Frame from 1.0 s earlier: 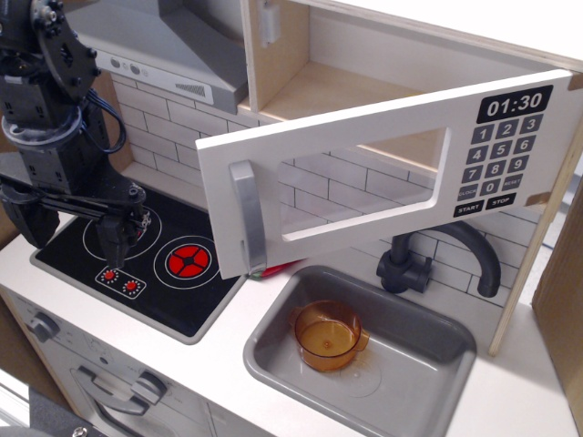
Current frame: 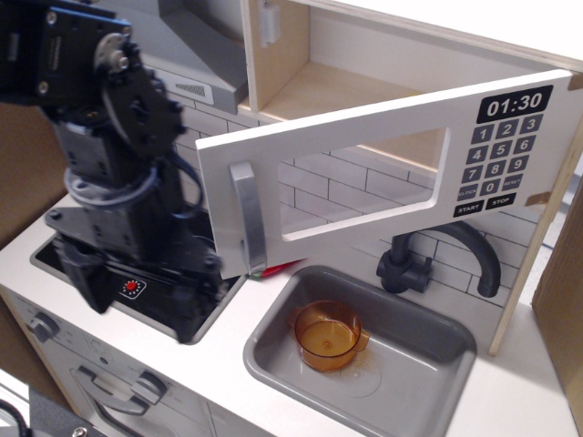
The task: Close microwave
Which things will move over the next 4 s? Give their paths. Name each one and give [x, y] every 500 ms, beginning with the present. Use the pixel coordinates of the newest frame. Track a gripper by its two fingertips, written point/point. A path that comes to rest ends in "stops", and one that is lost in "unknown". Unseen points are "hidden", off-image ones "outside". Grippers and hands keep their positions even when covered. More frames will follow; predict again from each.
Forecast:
white microwave door: [386, 174] [386, 174] [386, 174] [383, 159] [384, 129] [391, 111] [399, 99] [403, 96] [405, 93]
black robot gripper: [100, 311]/[186, 342] [213, 322]/[297, 347] [313, 307]/[395, 320] [313, 250]/[391, 260] [306, 196]/[376, 206] [309, 168]/[375, 175] [305, 147]/[371, 151] [303, 140]/[368, 144] [300, 134]/[364, 136]

